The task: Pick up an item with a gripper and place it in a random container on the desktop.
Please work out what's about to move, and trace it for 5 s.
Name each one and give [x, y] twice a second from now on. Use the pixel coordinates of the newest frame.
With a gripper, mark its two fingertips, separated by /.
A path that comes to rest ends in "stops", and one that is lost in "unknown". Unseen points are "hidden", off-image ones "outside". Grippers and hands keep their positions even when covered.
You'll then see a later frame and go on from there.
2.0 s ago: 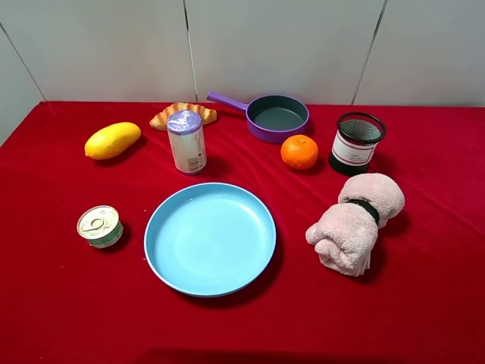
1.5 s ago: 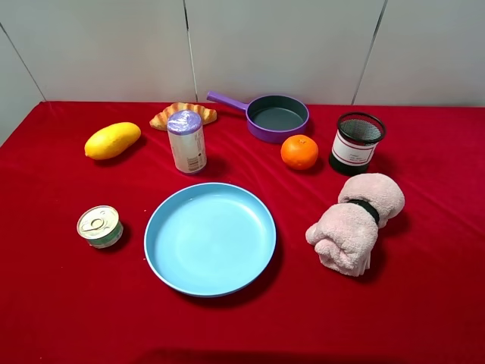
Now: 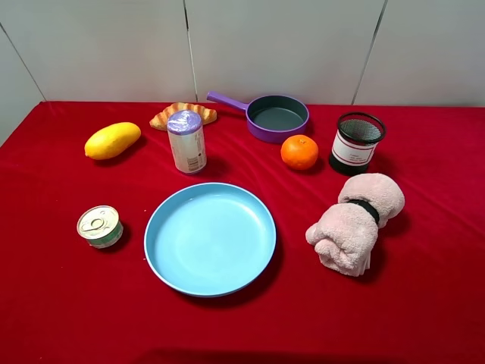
black robot gripper: outside outside outside outside outside outside [437, 110]/[480, 113] [371, 107]/[415, 110] [332, 106]/[363, 102] [315, 111]/[339, 105] [299, 116]/[318, 110]

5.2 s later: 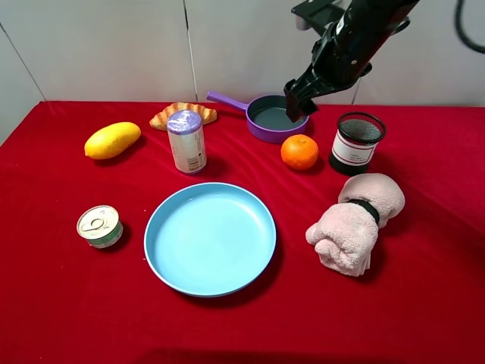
orange mandarin: [299, 152] [299, 152] [299, 152] [299, 152] [300, 152] [300, 152] [300, 152] [300, 150] [300, 147] [305, 127] [310, 106]
black robot gripper: [292, 119]/[308, 112] [297, 134]/[309, 126] [293, 149]/[305, 136] [288, 161]/[302, 143] [287, 163]/[302, 144] [286, 166]/[302, 145] [285, 167]/[302, 145] [285, 163]/[302, 143] [285, 160]/[303, 141] [288, 141]/[309, 122] [292, 120]/[316, 101]

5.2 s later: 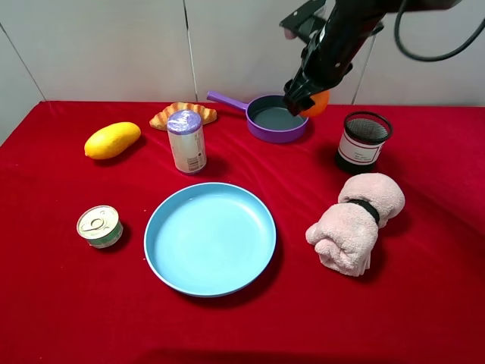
orange mandarin: [311, 99] [335, 98] [364, 100] [375, 104] [379, 106] [378, 112] [377, 116] [376, 117] [365, 137] [360, 147] [360, 147]
black robot gripper: [293, 114]/[318, 95] [316, 114]/[343, 94] [344, 115]/[373, 96] [354, 119]/[385, 101] [357, 120]/[389, 102] [356, 125]/[387, 108] [355, 129]/[387, 111] [354, 130]/[387, 111] [350, 131]/[389, 110] [347, 131]/[391, 110] [352, 120]/[397, 100]

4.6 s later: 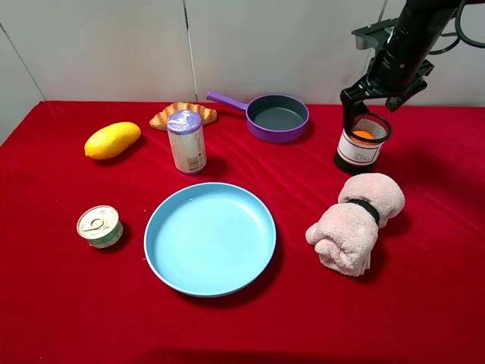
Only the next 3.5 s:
black robot gripper: [347, 131]/[391, 110] [353, 118]/[398, 99] [370, 98]/[423, 82] [387, 129]/[446, 112] [413, 174]/[476, 155] [446, 214]/[483, 196] [465, 242]/[483, 223] outside

